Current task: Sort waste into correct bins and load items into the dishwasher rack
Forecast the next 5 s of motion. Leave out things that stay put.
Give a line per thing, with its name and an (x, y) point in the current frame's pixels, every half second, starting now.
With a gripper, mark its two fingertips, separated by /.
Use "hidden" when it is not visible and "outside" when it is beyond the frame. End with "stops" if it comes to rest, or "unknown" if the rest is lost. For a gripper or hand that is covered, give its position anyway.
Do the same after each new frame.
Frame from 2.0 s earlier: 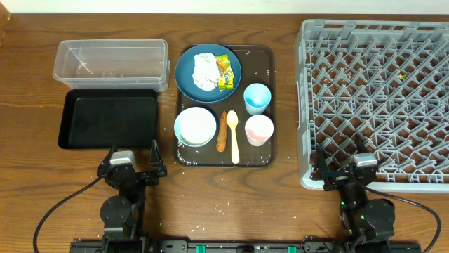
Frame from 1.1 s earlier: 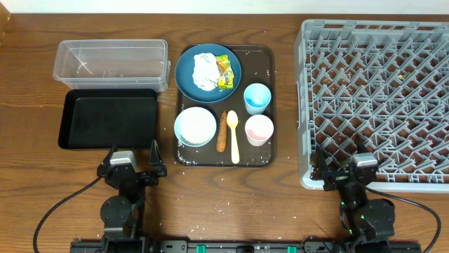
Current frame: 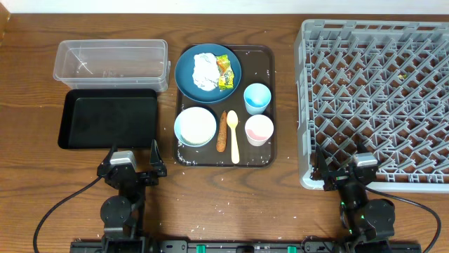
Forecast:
yellow snack wrapper: (224, 72) (224, 72) (224, 72) (224, 72) (224, 72) (224, 72) (224, 72) (224, 72) (224, 72) (221, 64) (216, 53)
robot's left gripper: (117, 146)/(154, 142) (117, 146)/(154, 142) (117, 146)/(154, 142) (117, 146)/(154, 142) (117, 146)/(154, 142) (122, 144)/(159, 142) (111, 123)/(152, 122) (140, 75)/(181, 76) (179, 48)/(213, 50) (197, 67)/(226, 67) (211, 76)/(218, 76)
robot's right gripper: (317, 147)/(355, 142) (317, 147)/(355, 142) (317, 147)/(355, 142) (317, 147)/(355, 142) (317, 147)/(355, 142) (319, 143)/(358, 136) (320, 134)/(362, 120) (307, 95)/(346, 82) (303, 92)/(341, 79) (304, 98)/(342, 85) (304, 99)/(341, 86)

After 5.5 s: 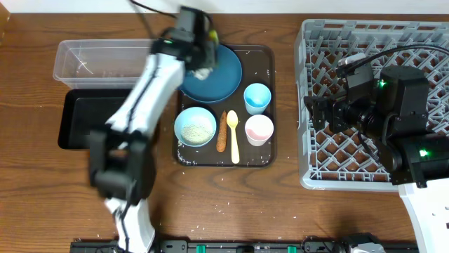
crumpled white napkin: (201, 65) (167, 69) (132, 74) (121, 76) stops
yellow snack wrapper: (212, 42) (182, 50) (152, 59) hidden (144, 60) stops
light blue bowl: (195, 126) (195, 126) (195, 126) (195, 126) (195, 126) (195, 126) (192, 128) (185, 131) (156, 123) (119, 113) (121, 103)
white rice: (196, 129) (196, 129) (196, 129) (196, 129) (196, 129) (196, 129) hidden (183, 136) (155, 127) (114, 123) (119, 128)
robot's left gripper: (200, 51)/(201, 50) (118, 48)/(121, 46) (111, 64)/(133, 52) (139, 82)/(166, 74) (195, 119)/(218, 121) (202, 128)/(219, 132) (205, 135)/(213, 137) (207, 137)/(208, 137) (160, 102)/(160, 102) (120, 100)/(121, 99) (118, 90)/(118, 90)

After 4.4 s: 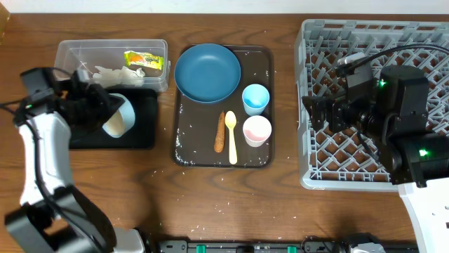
light blue bowl: (117, 115) (124, 105) (109, 98) (132, 102) (156, 107) (176, 113) (185, 124) (189, 126) stops
white rice: (113, 122) (119, 128) (123, 129) (121, 129) (119, 128) stops
robot's left gripper: (123, 100)/(123, 100) (120, 92)/(119, 92) (99, 86)/(99, 85) (106, 85)/(106, 84) (120, 77)/(120, 77) (193, 106)/(193, 106) (206, 123)/(206, 123) (206, 128)/(208, 128) (206, 126)/(225, 127) (230, 120)/(251, 123) (240, 132)/(241, 132)

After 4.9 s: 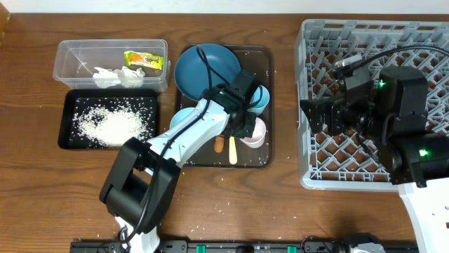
pink cup: (253, 132) (248, 111) (243, 90) (240, 89) (237, 90) (247, 90) (311, 107) (333, 124) (329, 131) stops
robot's left gripper: (242, 131)/(243, 131) (232, 103)/(232, 103) (235, 96)/(235, 96) (233, 94)/(233, 94) (234, 94)/(234, 94) (233, 97)/(239, 90) (207, 94)/(220, 89) (194, 93)/(207, 88) (196, 94)/(210, 89) (211, 92)/(228, 90) (234, 88)/(253, 89)
robot's right gripper: (301, 102)/(337, 89) (288, 96)/(318, 83) (258, 97)/(272, 78) (246, 100)/(252, 84) (236, 103)/(242, 85) (241, 101)/(250, 88) (318, 115)/(339, 118) (326, 124)/(348, 129) (318, 130)/(339, 133) (315, 116)/(347, 121) (321, 92)/(355, 96)

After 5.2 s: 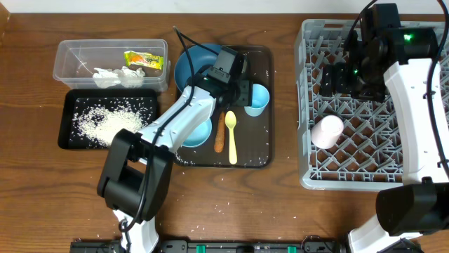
light blue cup: (255, 100) (254, 97) (248, 77) (242, 73) (242, 74) (271, 72) (308, 69) (325, 73) (328, 80) (325, 87) (321, 93)
robot's left gripper: (235, 93)/(251, 94) (245, 98)/(246, 98) (231, 74)/(231, 74) (234, 77)/(234, 76) (234, 78)/(234, 77) (234, 78)/(234, 76) (222, 82)/(230, 76) (193, 95)/(206, 90) stops
robot's right gripper: (321, 91)/(354, 95) (321, 91)/(354, 94) (290, 76)/(313, 72) (254, 87)/(263, 70) (245, 87)/(250, 68) (243, 85)/(246, 73) (297, 74)/(315, 72) (327, 66)/(347, 70) (321, 80)/(340, 83) (316, 74)/(345, 79) (314, 52)/(345, 58)

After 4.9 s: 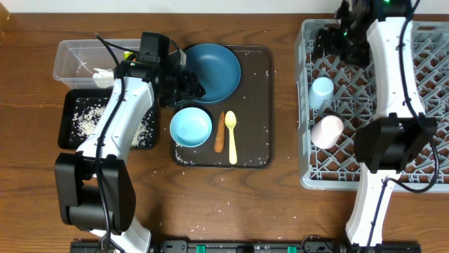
robot's left gripper: (191, 97)/(204, 91) (181, 102)/(196, 97) (163, 121)/(180, 115) (165, 126)/(179, 122) (187, 130)/(201, 128) (161, 127)/(174, 121) (142, 127)/(155, 119) (141, 126)/(154, 119) (138, 128)/(155, 117) (136, 129)/(157, 116) (136, 123)/(157, 110)
robot's right gripper: (313, 55)/(344, 62) (289, 55)/(318, 55) (246, 84)/(271, 80) (224, 100)/(245, 96) (223, 99)/(245, 95) (205, 117)/(221, 112) (204, 133)/(214, 130) (211, 133)/(211, 133) (273, 66)/(273, 66) (423, 19)/(423, 19) (444, 40)/(444, 40)

